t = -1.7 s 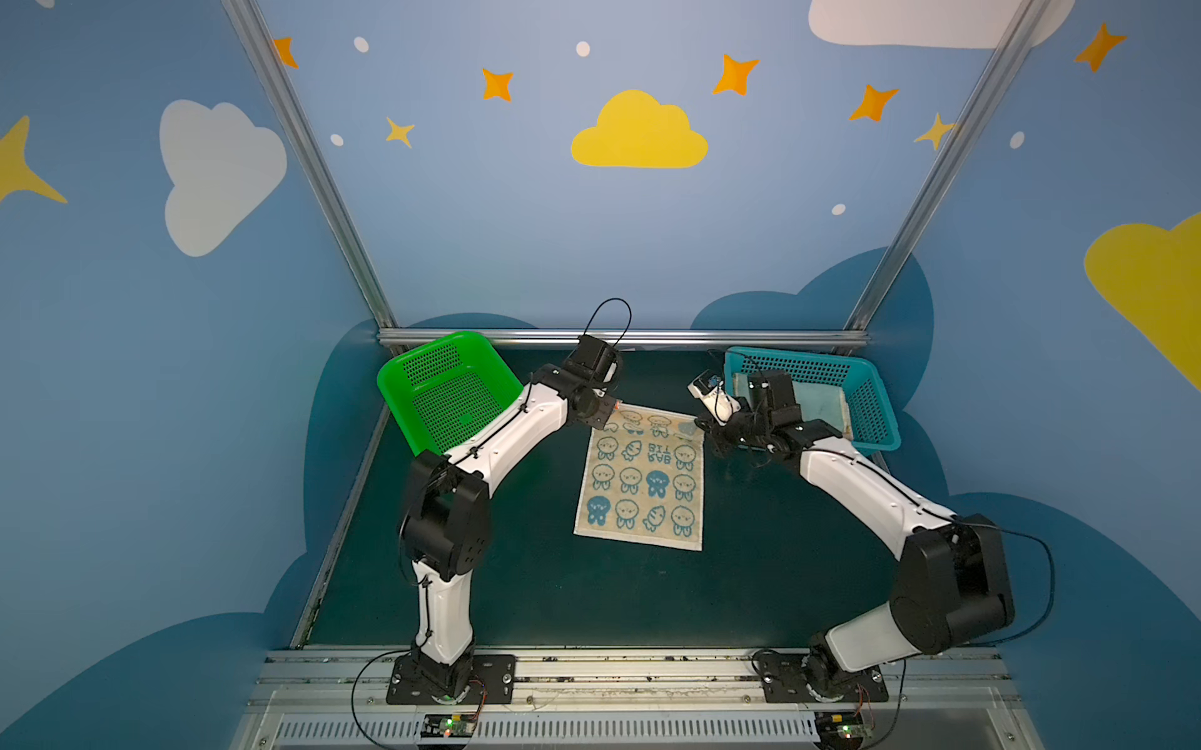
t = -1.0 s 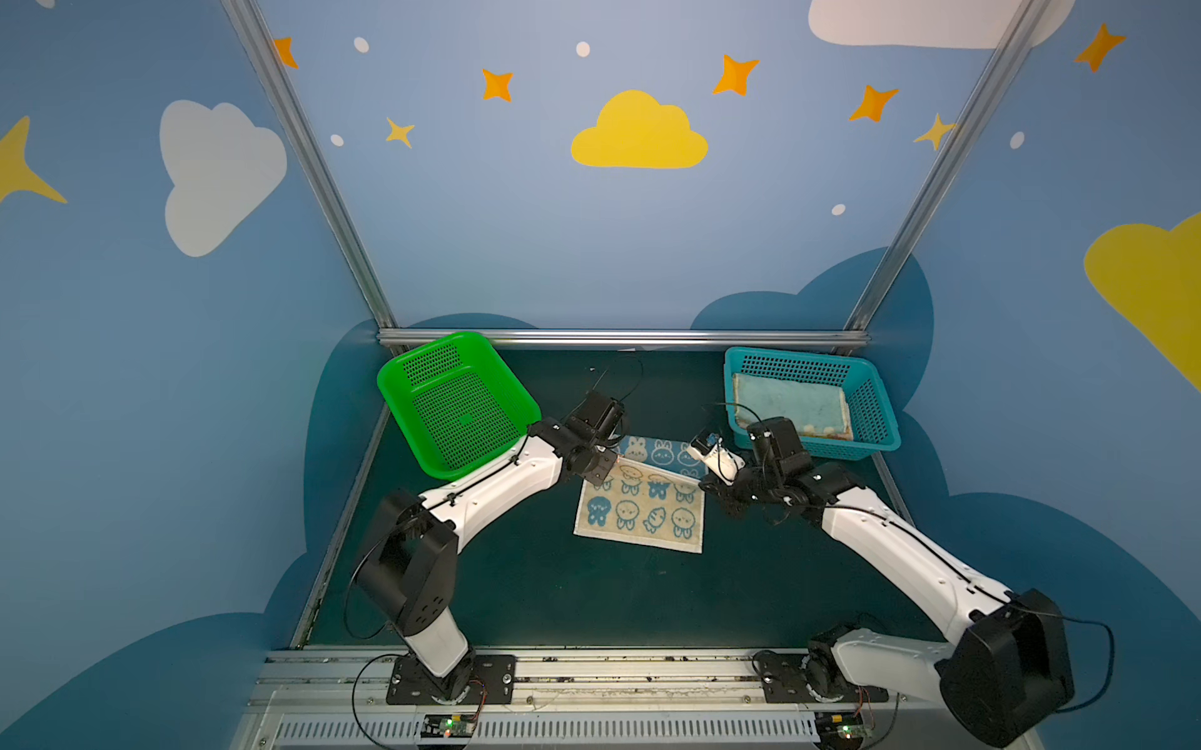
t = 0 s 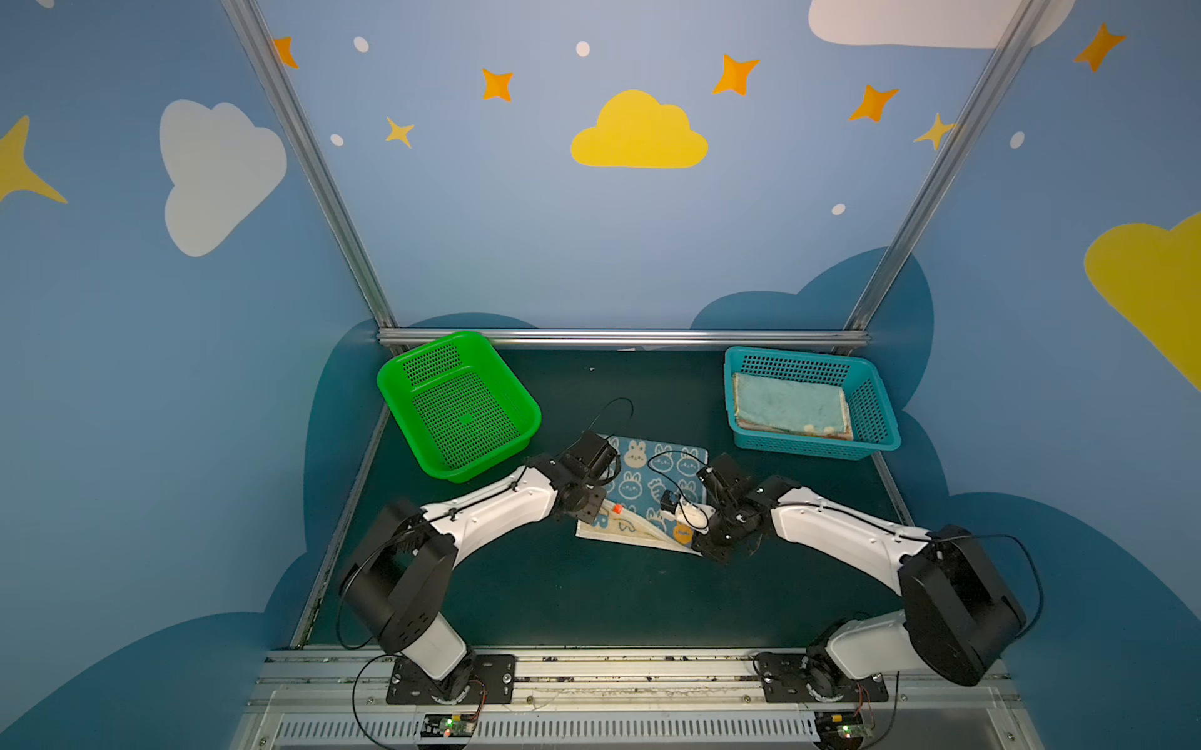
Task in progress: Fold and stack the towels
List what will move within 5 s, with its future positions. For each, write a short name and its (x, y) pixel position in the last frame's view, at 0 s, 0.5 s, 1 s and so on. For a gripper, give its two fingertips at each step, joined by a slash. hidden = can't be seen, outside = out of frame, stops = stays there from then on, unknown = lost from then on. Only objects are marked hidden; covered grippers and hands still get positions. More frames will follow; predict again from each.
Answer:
blue and cream rabbit-print towel: (644, 495) (643, 496) (642, 496) (642, 497) (640, 497) (636, 499) (636, 499) (636, 499) (635, 497) (627, 489) (617, 478)
robot's left gripper: (572, 493)/(592, 505) (558, 483)/(593, 497) (566, 433)/(601, 441) (588, 429)/(609, 434) (595, 437)/(597, 437) (579, 451)/(579, 451) (577, 452)/(577, 452) (577, 452)/(577, 452) (578, 452)/(578, 452) (576, 423)/(576, 423) (566, 422)/(566, 422)
robot's right gripper: (694, 548)/(696, 543) (699, 539)/(704, 530) (694, 468)/(704, 462) (697, 465)/(707, 461) (690, 451)/(700, 447) (680, 441)/(688, 434) (675, 443)/(681, 435) (674, 447)/(679, 440) (674, 446)/(674, 446) (681, 430)/(681, 430) (682, 438)/(682, 438)

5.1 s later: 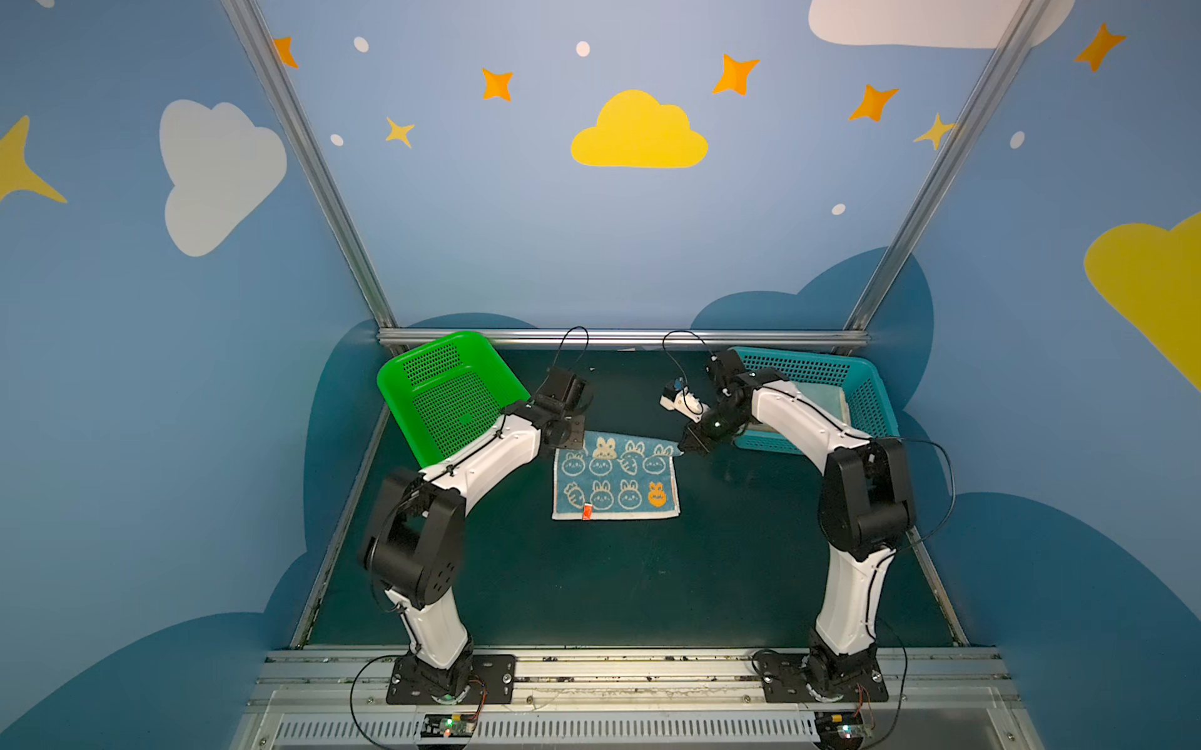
blue and cream rabbit-print towel: (616, 476) (616, 489) (617, 493) (619, 493) (620, 494) (621, 495) (621, 494) (632, 466) (659, 423) (723, 396) (767, 391)
robot's left gripper: (564, 430)/(564, 430) (567, 464)/(567, 464) (557, 490)/(566, 492) (541, 499)/(568, 502) (557, 499)/(579, 501) (559, 510)/(580, 511) (560, 508)/(580, 509) (558, 507)/(588, 508) (552, 497)/(597, 499) (545, 496)/(589, 499) (539, 499)/(584, 502)
robot's right gripper: (681, 447)/(681, 447) (680, 483)/(680, 483) (675, 502)/(676, 502) (686, 518)/(692, 514) (673, 487)/(687, 487) (667, 493)/(683, 496) (655, 491)/(665, 493) (652, 483)/(652, 483) (687, 393)/(687, 393) (759, 380)/(759, 380) (808, 388)/(808, 388)

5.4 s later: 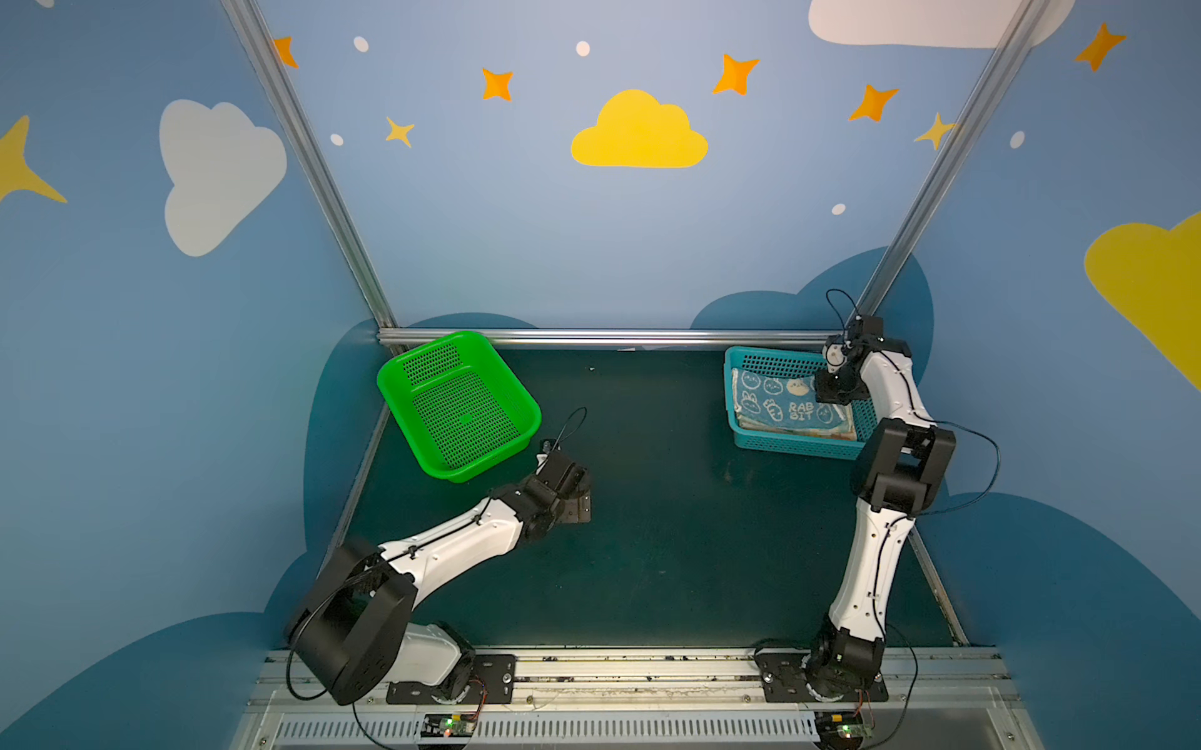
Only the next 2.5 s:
robot's left gripper: (537, 497)/(583, 499) (537, 494)/(583, 498) (493, 475)/(540, 476) (430, 483)/(478, 472) (442, 469)/(487, 462) (453, 464)/(497, 459)
robot's right gripper: (824, 398)/(824, 398) (810, 394)/(844, 396) (779, 406)/(815, 406) (763, 462)/(800, 463) stops

